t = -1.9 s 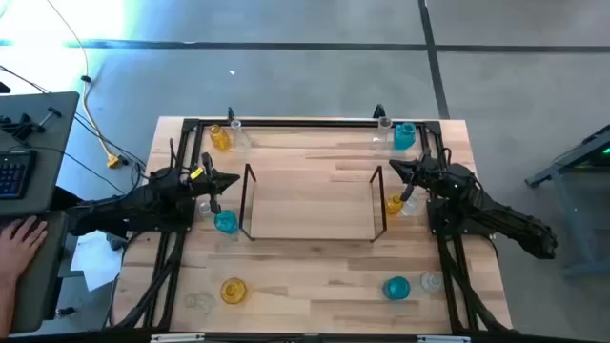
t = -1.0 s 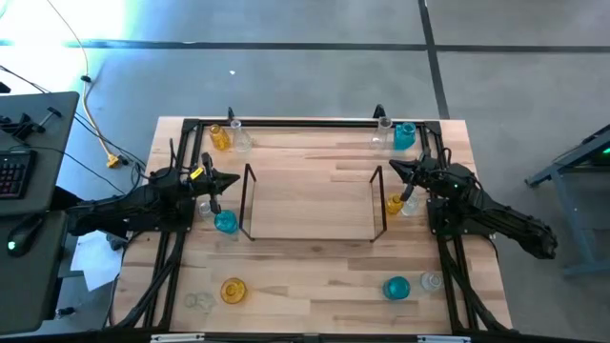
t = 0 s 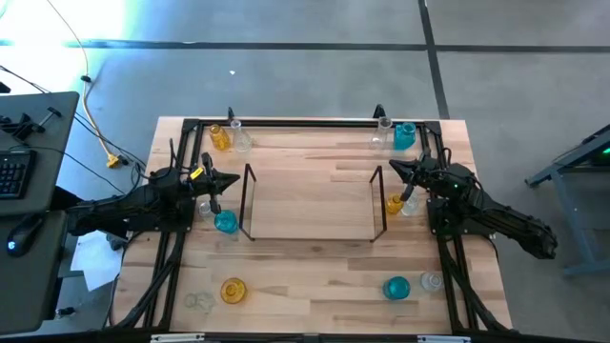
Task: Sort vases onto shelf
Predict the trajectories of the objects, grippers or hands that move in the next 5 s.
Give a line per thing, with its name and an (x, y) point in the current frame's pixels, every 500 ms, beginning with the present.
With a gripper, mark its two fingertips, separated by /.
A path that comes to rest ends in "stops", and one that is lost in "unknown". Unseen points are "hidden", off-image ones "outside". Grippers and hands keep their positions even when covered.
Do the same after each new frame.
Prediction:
teal glass vase: (404, 136) (404, 136) (404, 136) (404, 136) (404, 136) (405, 137) (405, 137) (403, 134) (373, 145) hidden hidden
robot's right gripper: (389, 162)/(389, 162) (396, 151)/(396, 151) (400, 139)/(405, 137) (400, 129)/(416, 129) (399, 129)/(416, 130) (400, 128)/(415, 129) (403, 128)/(413, 129) (412, 125)/(423, 126) (372, 128)/(383, 127) (343, 161)/(355, 161) (344, 173)/(355, 173)

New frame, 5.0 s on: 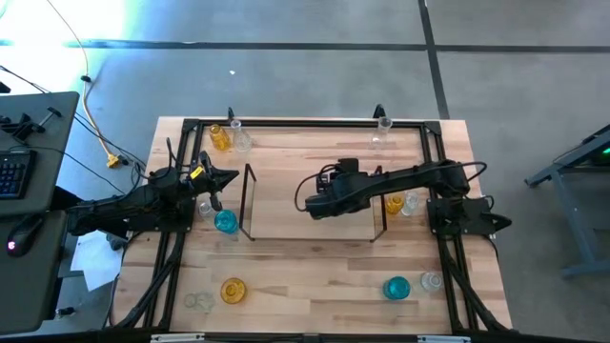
robot's right gripper: (344, 173)/(355, 173) (347, 173)/(358, 174) (350, 170)/(361, 170) (352, 173)/(365, 173) (352, 174)/(367, 174) (353, 174)/(367, 172) (353, 172)/(367, 168) (355, 195)/(357, 194) (362, 196)/(362, 196) (365, 194)/(365, 194) (364, 191)/(364, 191)

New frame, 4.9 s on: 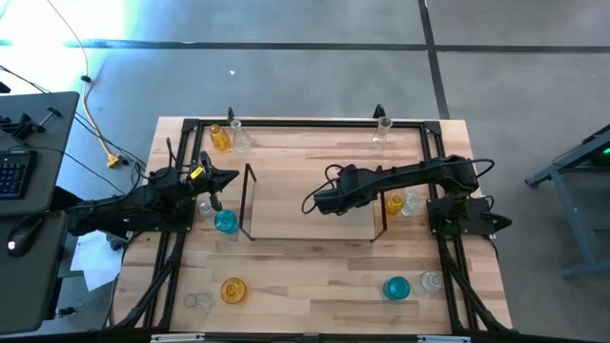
amber glass vase: (234, 291) (234, 291) (234, 291) (234, 291) (234, 291) (234, 291) (234, 291) (233, 291) (231, 295) (244, 288) (282, 242)
robot's left gripper: (239, 173)/(239, 173) (239, 173)/(239, 173) (239, 173)/(239, 173) (229, 162)/(229, 162) (232, 153)/(232, 153) (232, 204)/(232, 204) (222, 251)/(221, 253) (232, 277)/(230, 285) (229, 288)/(228, 296) (237, 291)/(236, 293) (281, 237)/(281, 239)
robot's right gripper: (364, 192)/(364, 192) (362, 193)/(362, 193) (341, 208)/(341, 208) (319, 207)/(319, 207) (344, 184)/(344, 184) (350, 186)/(350, 186) (350, 186)/(350, 186) (351, 187)/(351, 187) (353, 188)/(353, 188) (353, 188)/(353, 188) (361, 189)/(361, 189)

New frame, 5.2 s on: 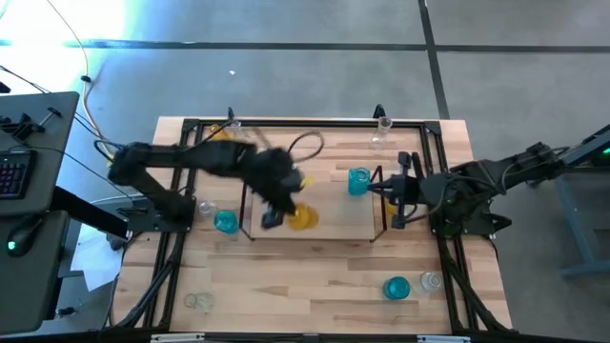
amber glass vase: (301, 215) (307, 207) (311, 201) (311, 201) (311, 201) (313, 199) (315, 197) (317, 195) hidden hidden hidden
robot's left gripper: (297, 210)/(296, 212) (309, 194)/(309, 196) (312, 194)/(312, 198) (313, 180)/(313, 188) (296, 192)/(295, 193) (263, 178)/(263, 179) (256, 178)/(256, 178) stops
robot's right gripper: (367, 188)/(367, 188) (368, 188)/(368, 188) (369, 188)/(369, 188) (369, 186)/(369, 185) (332, 201)/(335, 187) (305, 206)/(312, 188) (305, 203)/(311, 190) (313, 194)/(318, 185) (322, 184)/(328, 175) (325, 184)/(332, 175) (330, 182)/(337, 173)

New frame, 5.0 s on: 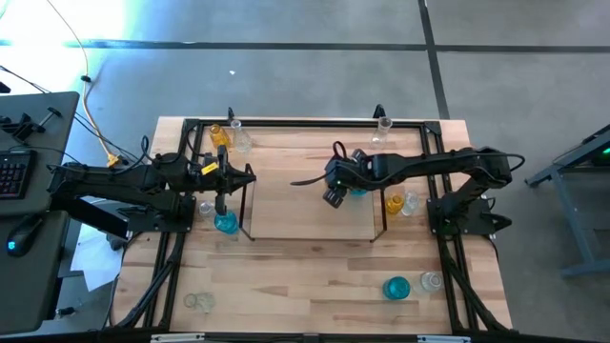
clear glass vase: (381, 134) (381, 134) (381, 134) (381, 134) (381, 134) (381, 134) (381, 134) (381, 134) (373, 135) (342, 135) (311, 168)
robot's right gripper: (330, 182)/(337, 173) (328, 181)/(334, 173) (327, 182)/(335, 169) (332, 168)/(340, 154) (376, 137)/(378, 135) (379, 129)/(395, 124) (377, 126)/(394, 120) (376, 126)/(386, 123) (372, 124)/(380, 121) (333, 133)/(340, 125) (302, 169)/(306, 159)

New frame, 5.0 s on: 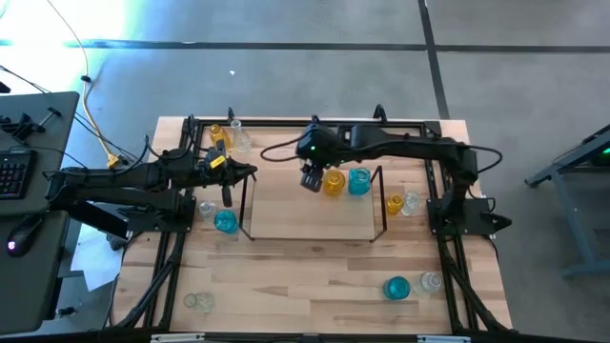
clear glass vase: (311, 168) (308, 179) stops
robot's left gripper: (257, 168)/(257, 168) (257, 168)/(257, 168) (257, 168)/(257, 168) (257, 168)/(257, 168) (257, 168)/(257, 168) (257, 168)/(257, 168) (257, 169)/(257, 169) (257, 169)/(257, 169) (257, 169)/(257, 169) (252, 153)/(252, 153) (254, 140)/(254, 140)
robot's right gripper: (302, 169)/(306, 159) (300, 177)/(304, 168) (303, 178)/(308, 167) (304, 180)/(310, 167) (308, 181)/(313, 169) (312, 180)/(316, 170) (309, 179)/(313, 170) (307, 180)/(312, 169) (307, 180)/(311, 168) (321, 175)/(325, 162) (344, 166)/(345, 164)

